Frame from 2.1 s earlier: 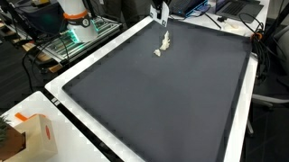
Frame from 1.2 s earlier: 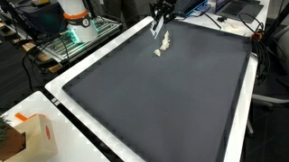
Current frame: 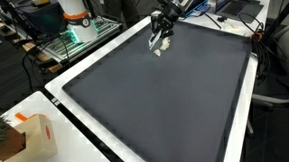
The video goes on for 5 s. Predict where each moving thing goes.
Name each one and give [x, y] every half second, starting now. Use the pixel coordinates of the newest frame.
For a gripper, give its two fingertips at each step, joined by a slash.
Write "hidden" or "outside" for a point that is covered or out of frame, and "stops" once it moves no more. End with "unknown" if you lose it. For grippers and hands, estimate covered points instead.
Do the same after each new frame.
white scraper with markers: [154, 40] [154, 41] [156, 38] [157, 36] [161, 33] [170, 28] [176, 25] [175, 21] [172, 17] [164, 19] [163, 20]
gripper: [152, 42]/[152, 43] [152, 43]/[152, 44] [153, 44]/[154, 44] [156, 42]/[157, 42] [161, 37]/[161, 37] [173, 32]/[173, 32] [178, 30]/[178, 29] [178, 24]/[178, 24] [173, 21]/[173, 21] [165, 24]/[165, 23] [163, 24]/[164, 23]

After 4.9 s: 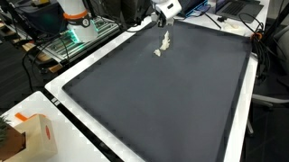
white scraper with markers: [163, 19] [162, 21] [162, 23] [162, 24] [165, 20] [164, 20] [162, 21] [162, 23] [163, 28] [167, 35] [166, 38]
gripper: [164, 24]/[164, 23] [163, 27]/[163, 26] [163, 29]/[163, 28] [163, 28]/[164, 28] [167, 24]/[167, 24] [166, 25]/[166, 25] [163, 27]/[164, 26] [164, 27]/[164, 27] [164, 33]/[164, 33] [169, 40]/[169, 40] [168, 43]/[168, 43]

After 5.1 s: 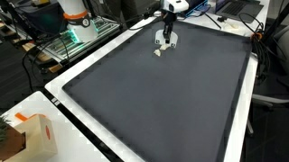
white scraper with markers: [166, 39] [165, 39] [161, 39] [163, 39] [166, 39] [170, 40] [169, 40] [163, 39] [165, 39] [173, 40] [173, 40]
gripper: [168, 43]/[168, 43] [167, 43]/[167, 43] [161, 43]/[161, 43] [163, 43]/[163, 43] [171, 44]/[171, 43] [175, 45]/[175, 44] [170, 44]/[170, 44] [162, 42]/[162, 42] [167, 43]/[167, 43] [176, 44]/[176, 44] [175, 45]/[175, 44]

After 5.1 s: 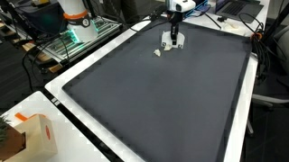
white scraper with markers: [173, 40] [167, 39] [164, 39] [162, 39] [161, 39] [167, 39] [172, 40] [174, 40] [177, 40] [180, 32] [181, 19]
long cream-colored lump: [167, 42] [166, 42] [164, 42] [162, 41] [161, 41] [163, 41] stops
gripper: [174, 45]/[175, 44] [168, 44]/[168, 43] [160, 42]/[160, 42] [158, 42]/[158, 41] [163, 43]/[163, 43] [168, 44]/[168, 44] [174, 45]/[174, 45] [176, 45]/[176, 45] [179, 45]/[179, 45] [184, 37]/[184, 37] [184, 23]/[184, 23]

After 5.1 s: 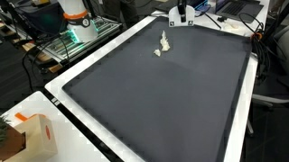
white scraper with markers: [182, 17] [180, 7] [181, 2] [179, 5] [173, 12] [168, 17] [164, 21] [164, 21] [164, 22] stops
gripper: [184, 21]/[184, 21] [183, 12]/[183, 12] [183, 9]/[183, 8] [183, 10]/[183, 9] [175, 17]/[175, 17] [168, 22]/[168, 21] [165, 25]/[166, 24] stops

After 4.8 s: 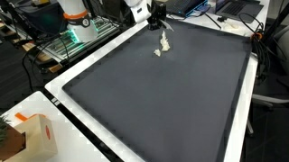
white scraper with markers: [164, 24] [164, 24] [159, 28] [153, 32] [155, 18] [153, 13] [151, 18] [151, 24] [153, 28] [155, 30] [157, 30]
gripper: [165, 27]/[165, 27] [165, 26]/[165, 26] [159, 32]/[159, 31] [152, 35]/[153, 35] [153, 19]/[154, 19] [151, 14]/[152, 14] [148, 21]/[149, 21] [149, 27]/[149, 27] [150, 30]/[150, 31] [152, 32]/[153, 33] [155, 33]/[156, 33]

